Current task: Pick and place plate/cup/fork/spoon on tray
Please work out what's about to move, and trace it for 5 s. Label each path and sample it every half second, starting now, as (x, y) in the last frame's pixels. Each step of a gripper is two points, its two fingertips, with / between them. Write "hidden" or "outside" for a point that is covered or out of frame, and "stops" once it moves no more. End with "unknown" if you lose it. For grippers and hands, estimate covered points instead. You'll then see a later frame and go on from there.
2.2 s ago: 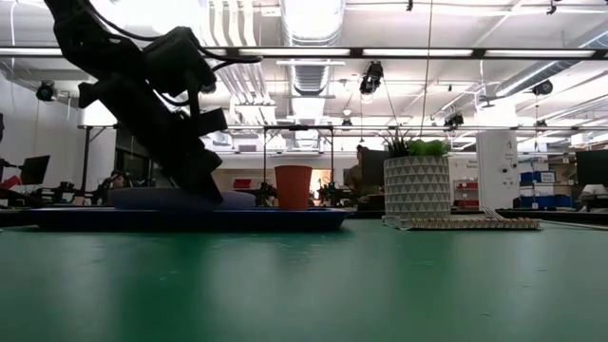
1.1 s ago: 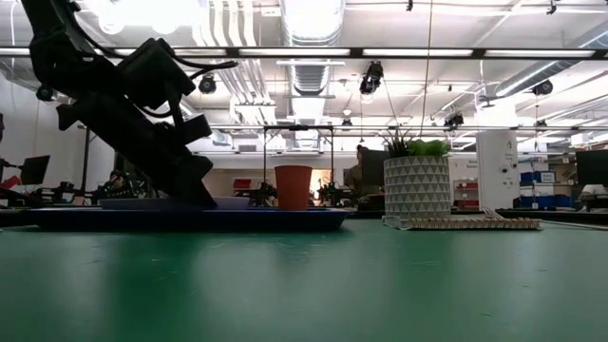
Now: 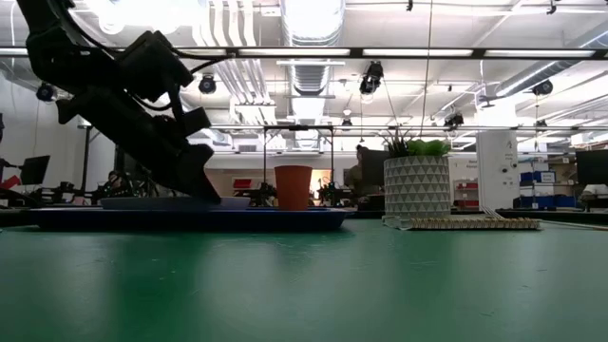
robot's left gripper: (215, 197)/(219, 198) (222, 162)/(226, 161) (232, 119)/(236, 116) (274, 98)/(278, 92) (294, 93)/(300, 83) (15, 157)/(19, 156) outside outside outside outside outside

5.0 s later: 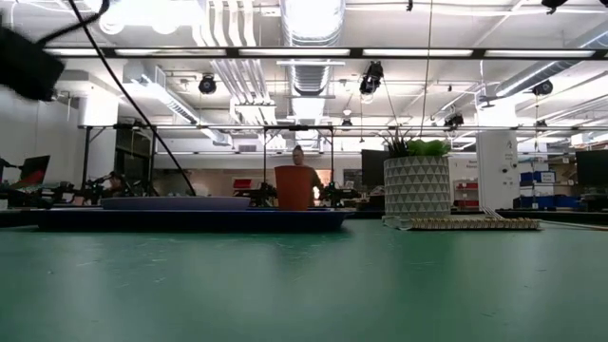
spoon with teal handle: hidden (81, 49) (128, 55) (132, 119) (99, 194) (183, 163) (268, 132) (297, 138) (287, 168) (277, 191) (265, 205)
robot's left gripper: outside (89, 57)/(89, 57) (178, 49)/(178, 49) (150, 131)/(150, 131) (102, 226)/(102, 226) (169, 190)/(169, 190) (296, 125)/(296, 125) (296, 150)/(296, 150) (287, 177)/(287, 177) (276, 193)/(276, 193) (261, 208)/(261, 208)

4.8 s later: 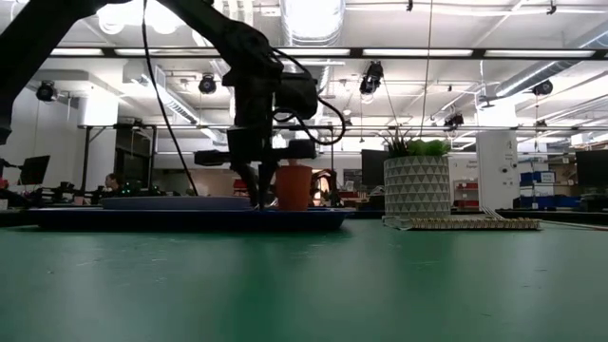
robot's left gripper: (261, 208)/(261, 208) (267, 208)/(267, 208) (268, 213)/(268, 213) (274, 217)/(272, 217) (279, 215)/(276, 216) (297, 183)/(294, 184) (303, 173)/(306, 172) (285, 194)/(286, 194) (287, 204)/(287, 204) (283, 213)/(283, 213) (294, 205)/(294, 205)

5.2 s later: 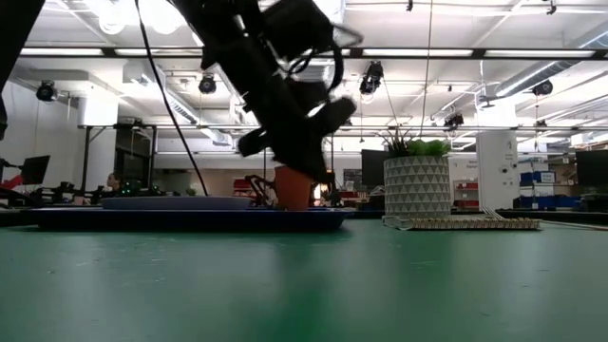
robot's left gripper: (326, 180)/(326, 180) (314, 197)/(314, 197) (297, 212)/(297, 212) (285, 221)/(285, 221) (287, 215)/(287, 215) (298, 177)/(298, 177) (295, 180)/(295, 180) (301, 176)/(301, 176) (307, 172)/(307, 172) stops
robot's right gripper: outside outside outside outside outside outside outside outside outside (487, 91)/(487, 91) (516, 129)/(516, 129)

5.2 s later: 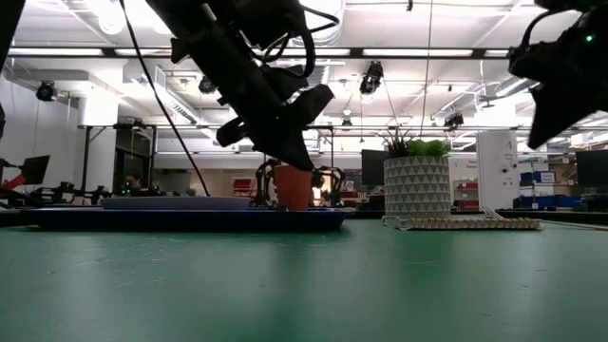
metal fork: (545, 221) (545, 221) (545, 221) (545, 221) (545, 221) (542, 216) (522, 177) (451, 152) (369, 132) (312, 145) (299, 176)
robot's left gripper: (310, 166)/(310, 166) (310, 154)/(310, 154) (310, 127)/(310, 127) (308, 99)/(308, 99) (302, 70)/(302, 70) (299, 55)/(299, 55) (282, 66)/(282, 66) (242, 43)/(242, 43) (216, 25)/(216, 25) (202, 18)/(202, 18) (183, 8)/(183, 8)
robot's right gripper: (529, 144)/(529, 144) (553, 173)/(553, 173) (526, 184)/(526, 184) (528, 213)/(538, 209) (528, 228)/(535, 225) (533, 221)/(533, 221) (510, 178)/(510, 178) (456, 135)/(456, 135) (358, 127)/(358, 127) (304, 145)/(304, 146) (293, 183)/(294, 183)

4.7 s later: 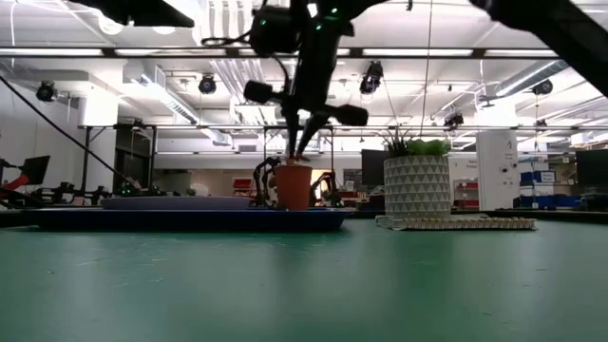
metal fork: (296, 159) (300, 188) (313, 201) (311, 206) (309, 210) stops
robot's left gripper: (193, 18)/(193, 18) (181, 6)/(181, 6) (181, 5)/(181, 5) (181, 5)/(181, 5) (181, 5)/(181, 5) (181, 5)/(181, 5) (183, 8)/(183, 8) (186, 8)/(186, 8) (192, 13)/(192, 13) (194, 16)/(194, 16) (194, 17)/(194, 17)
robot's right gripper: (291, 160)/(291, 160) (297, 190)/(297, 190) (309, 201)/(310, 201) (297, 208)/(297, 209) (306, 219)/(306, 219) (303, 218)/(309, 219) (291, 205)/(303, 206) (277, 184)/(285, 183) (265, 174)/(267, 173) (311, 162)/(311, 162) (380, 92)/(380, 93)

